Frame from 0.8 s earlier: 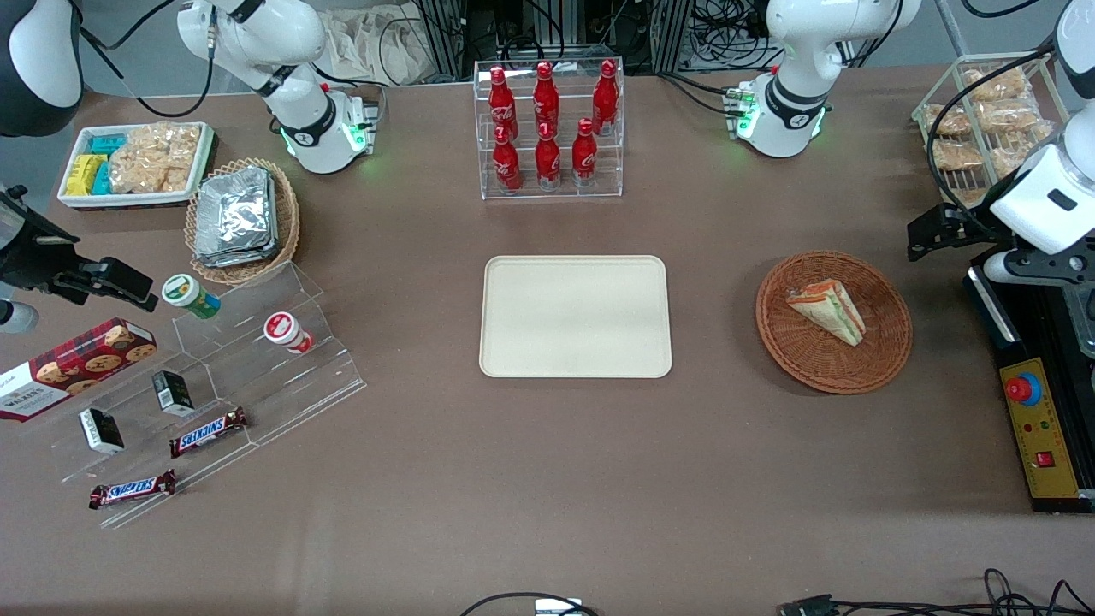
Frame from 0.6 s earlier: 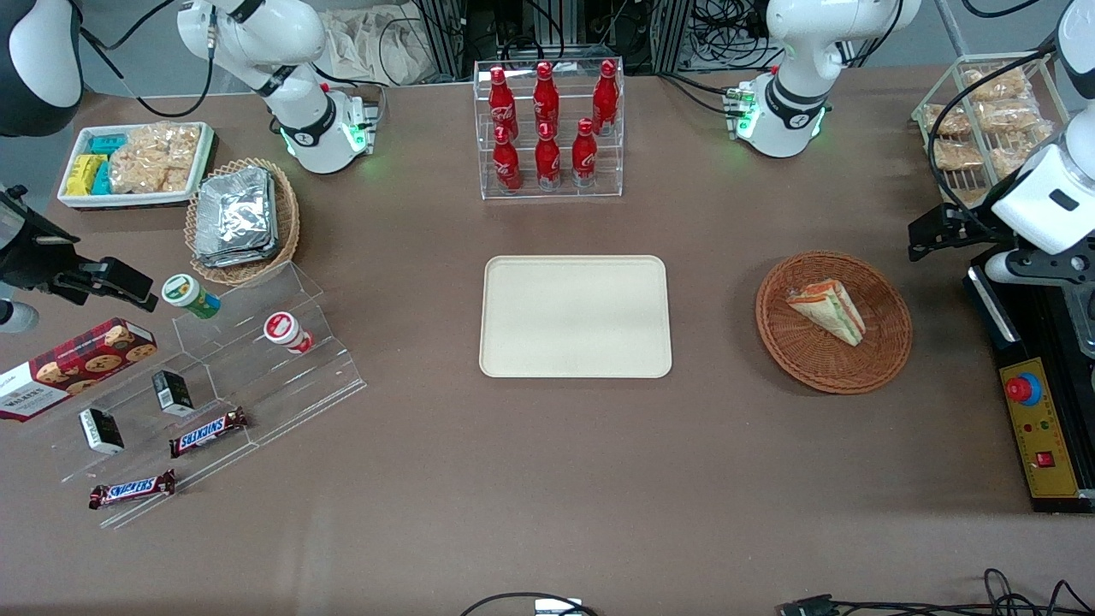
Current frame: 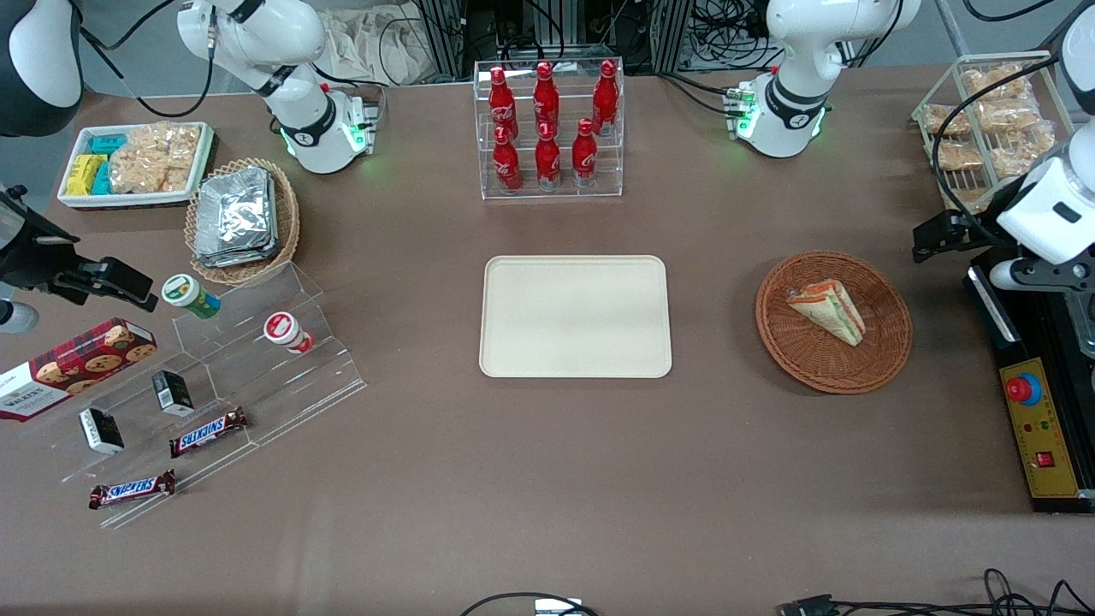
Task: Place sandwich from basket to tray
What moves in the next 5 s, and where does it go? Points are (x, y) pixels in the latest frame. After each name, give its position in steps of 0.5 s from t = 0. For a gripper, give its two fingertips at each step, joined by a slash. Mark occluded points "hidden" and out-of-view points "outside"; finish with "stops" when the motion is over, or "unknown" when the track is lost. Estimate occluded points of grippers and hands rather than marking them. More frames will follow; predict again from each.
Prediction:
wrapped triangular sandwich: (828, 311) (828, 311) (828, 311) (828, 311) (828, 311) (828, 311) (833, 312) (840, 314) (852, 313) (836, 310) (802, 307)
gripper: (918, 256)/(989, 258) (879, 271)/(938, 265) (859, 283)/(907, 267) (843, 293)/(884, 273) (833, 303)/(870, 281) (822, 308)/(856, 285) (814, 311)/(845, 290) (821, 309)/(834, 300) (842, 298)/(854, 294) (846, 286)/(860, 286) (797, 280)/(809, 282)

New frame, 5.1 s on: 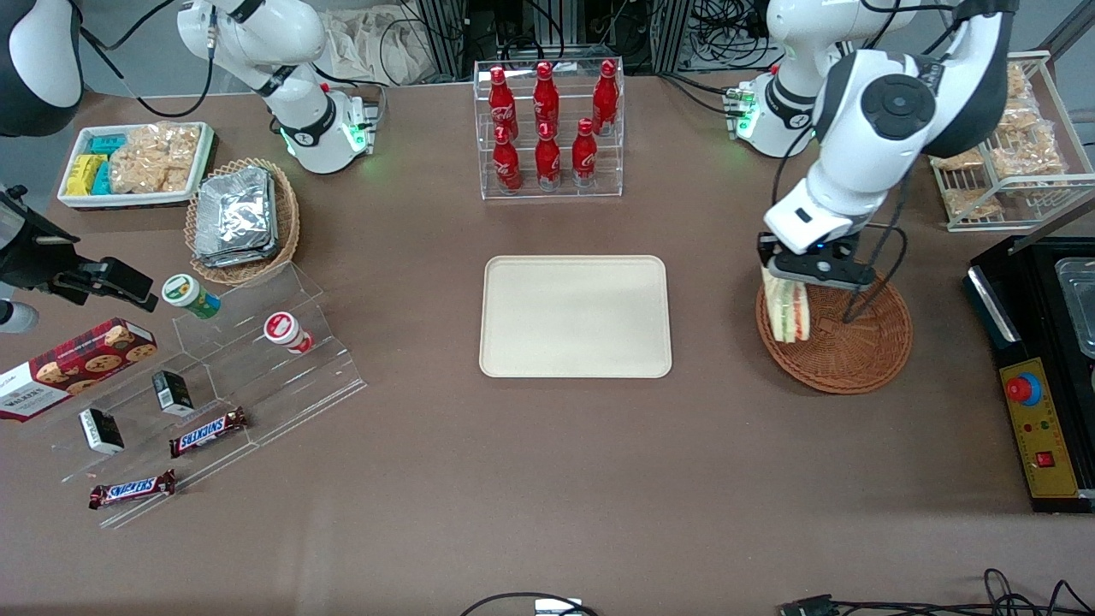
wrapped triangular sandwich: (785, 305) (697, 298) (648, 296) (639, 299) (633, 302) (627, 304) (626, 305) hidden (626, 305) stops
gripper: (777, 278)/(789, 280) (691, 269)/(703, 272) (642, 271)/(653, 274) (633, 282)/(642, 285) (627, 291)/(635, 293) (623, 291)/(632, 294) (612, 293)/(645, 301) (628, 318)/(678, 319) (675, 346)/(730, 338) (713, 340)/(771, 334) (823, 288)/(890, 291)

